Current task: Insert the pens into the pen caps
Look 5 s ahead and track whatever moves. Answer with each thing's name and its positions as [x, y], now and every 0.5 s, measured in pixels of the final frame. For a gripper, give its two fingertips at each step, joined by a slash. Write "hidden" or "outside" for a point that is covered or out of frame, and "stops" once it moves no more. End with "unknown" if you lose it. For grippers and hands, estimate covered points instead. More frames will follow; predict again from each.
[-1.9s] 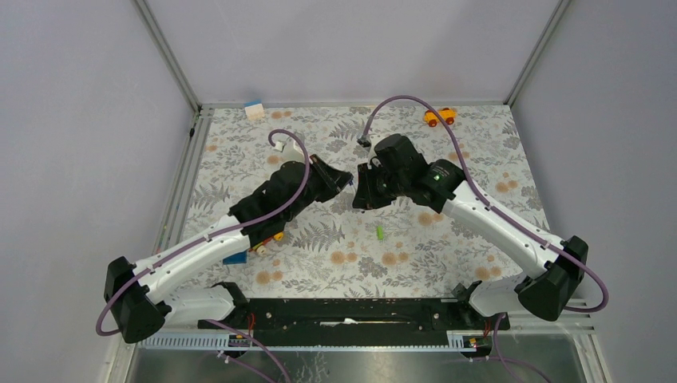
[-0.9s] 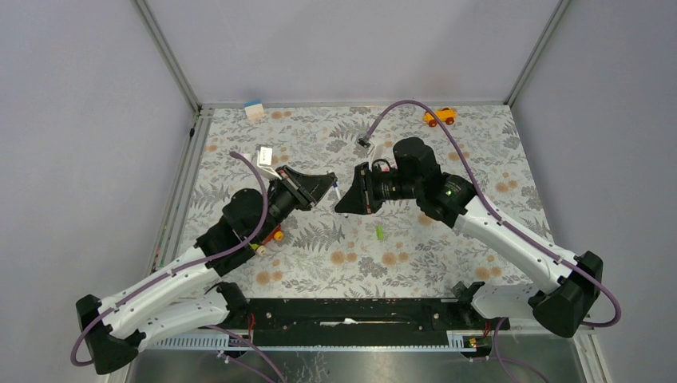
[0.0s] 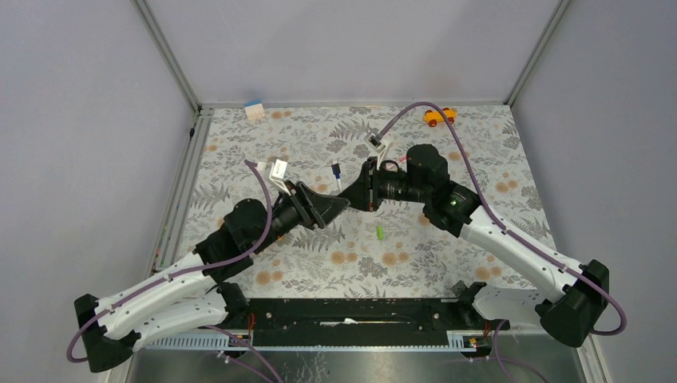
white pen: [341, 188] [342, 189] [341, 200] [341, 203] [340, 204] [331, 207] [319, 217] [316, 227] [316, 237] stops
blue pen cap: [335, 169] [337, 169] [336, 180] [336, 182] [336, 183] [326, 185] [316, 199] hidden hidden hidden hidden
robot's left gripper: [338, 198]/[348, 199] [334, 206]/[343, 210] [329, 197]/[339, 201] [341, 195]/[344, 196] [343, 196]/[344, 196] [331, 198]/[332, 198] [318, 213]/[320, 213] [316, 217]/[317, 217] [315, 227]/[316, 227] [316, 241]/[317, 240] [319, 239]/[320, 238]
robot's right gripper: [335, 198]/[336, 197] [335, 199]/[336, 197] [334, 209]/[334, 208] [335, 212]/[335, 211] [335, 219]/[341, 201] [342, 205]/[359, 193] [363, 190]/[388, 185] [365, 180]/[392, 181] [363, 170]/[389, 176] stops

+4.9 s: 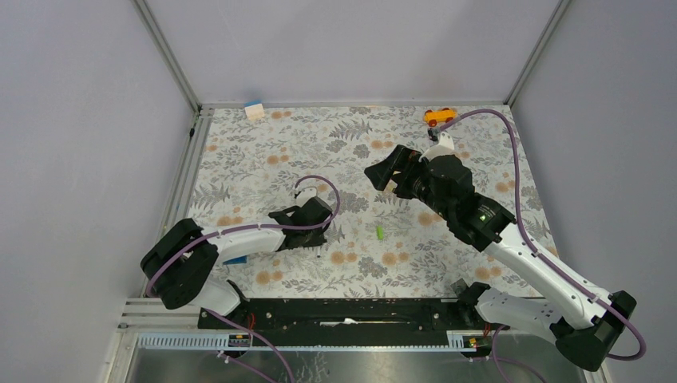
clear pen cap: [391, 188] [391, 188] [391, 188] hidden [391, 188] [391, 188] [391, 188] [396, 190] [403, 193] [414, 197] [417, 200]
pink pen: hidden hidden hidden hidden hidden [396, 163] hidden hidden hidden [381, 147] [371, 129]
robot's left gripper: [319, 239]/[320, 238] [314, 239]/[322, 238] [304, 234]/[324, 231] [288, 216]/[311, 216] [264, 212]/[290, 213] stops
robot's right gripper: [367, 169]/[393, 175] [365, 171]/[391, 176] [362, 173]/[388, 177] [357, 177]/[384, 179] [355, 176]/[385, 178] [375, 165]/[402, 172] [376, 174]/[394, 178] [377, 178]/[391, 180] [380, 178]/[388, 180] stops

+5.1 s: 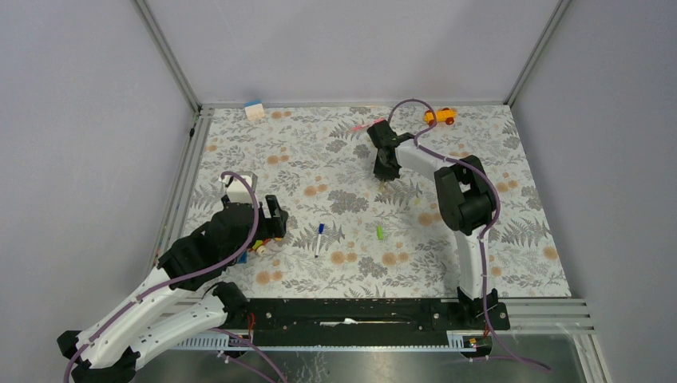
yellow pen: [385, 180] [381, 165] [396, 158] [403, 165] [398, 181] [389, 189] [386, 192] [389, 191] [390, 189] [408, 183] [444, 173]
pink pen: [369, 125] [357, 108] [355, 103] stops
robot's left gripper: [259, 212]/[286, 212] [259, 212]/[286, 213] [260, 212]/[286, 213] [279, 211]/[304, 212] [329, 191]/[349, 194] [362, 182]/[376, 188] [380, 183]/[387, 186] [388, 184]/[390, 185] [391, 181]/[392, 182] [386, 178]/[396, 181] [391, 186]/[406, 193]
robot's right gripper: [382, 179]/[385, 180] [377, 164]/[380, 164] [389, 157]/[392, 157] [401, 166]/[404, 166] [398, 178]/[401, 176] [389, 188]/[391, 187] [385, 195]/[386, 193] [384, 200]/[388, 192] [384, 200]/[388, 193] [401, 184]/[402, 184] [443, 173]/[445, 173]

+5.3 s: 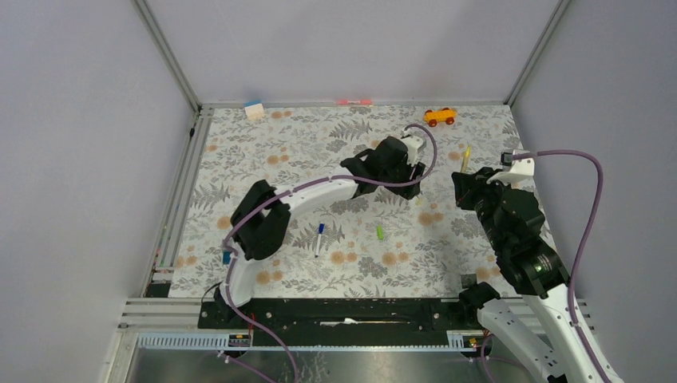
yellow pen: [463, 168] [465, 171] [465, 172] [460, 173] [449, 175] [427, 174] [403, 173] [372, 186] [340, 198] stops
clear pen cap: [418, 202] hidden hidden hidden hidden hidden hidden hidden [326, 168] stops
robot's left gripper: [404, 182]/[418, 191] [413, 186]/[426, 196] [416, 195]/[422, 200] [411, 203]/[412, 203] [389, 194]/[390, 194] [362, 180]/[364, 180] [327, 167]/[328, 167] stops
robot's right gripper: [456, 173]/[458, 173] [458, 176]/[459, 176] [458, 177]/[459, 177] [457, 178]/[458, 178] [441, 179]/[443, 180] [424, 177]/[425, 177] [392, 180]/[393, 180] [348, 201]/[349, 201] [334, 206]/[335, 206] stops

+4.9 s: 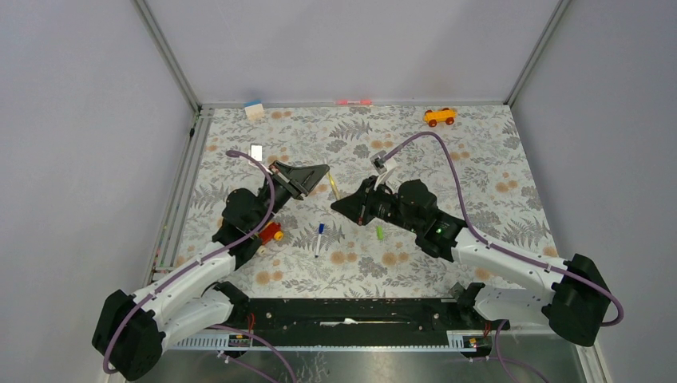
yellow pen: [336, 194] [336, 193] [336, 191] [334, 185] [332, 182] [332, 181] [331, 181] [332, 178] [333, 175] [340, 172] [343, 178]
clear pen cap: [327, 165] [329, 166] [329, 166] [328, 165] [326, 163] [325, 163] [324, 163] [322, 160] [319, 155] [329, 151] [331, 159]
robot's left gripper: [326, 165]/[327, 165] [328, 165]/[329, 165] [329, 167]/[330, 167] [328, 164]/[328, 163] [327, 163]/[327, 162] [324, 163]/[325, 162] [325, 164]/[325, 163] [323, 164]/[324, 163] [322, 157]/[322, 156] [338, 186]/[343, 186] [329, 184]/[336, 185]
robot's right gripper: [333, 204]/[334, 203] [333, 203]/[333, 202] [331, 198]/[332, 197] [329, 189]/[329, 189] [329, 188]/[330, 188] [328, 186]/[329, 186] [330, 185]/[331, 185] [328, 185]/[329, 185] [328, 179]/[328, 179] [339, 177]/[339, 176] [343, 190]/[343, 189]

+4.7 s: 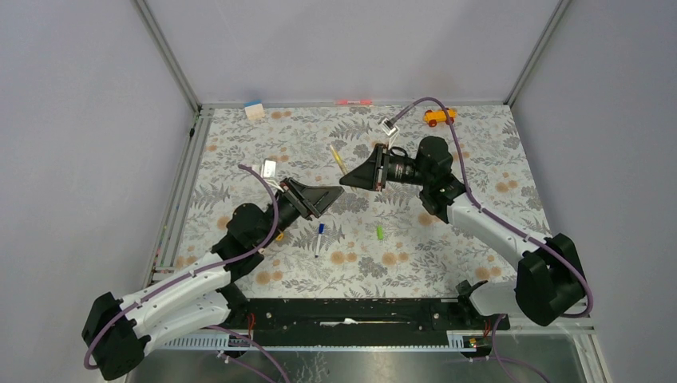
yellow pen: [343, 170] [343, 182] [341, 186] [338, 189] [335, 191] [331, 203] [328, 217] [333, 228] [336, 237] stops
clear pen cap: [333, 150] [331, 163] [327, 168] [324, 170] [321, 173] [320, 185] [320, 200] hidden hidden hidden hidden
robot's left gripper: [337, 187]/[342, 187] [330, 184]/[337, 185] [337, 184]/[343, 185] [322, 183]/[330, 187] [333, 184]/[339, 186] [334, 185]/[335, 185] [326, 201]/[329, 201] [335, 216]/[338, 216] [338, 227]/[341, 227] [334, 230]/[338, 230] [331, 229]/[344, 229]
robot's right gripper: [340, 180]/[340, 179] [342, 193]/[342, 193] [337, 200]/[337, 200] [336, 199]/[336, 199] [333, 203]/[333, 203] [331, 210]/[335, 203] [344, 204]/[363, 195] [359, 208]/[381, 199] [363, 210]/[386, 202] stops

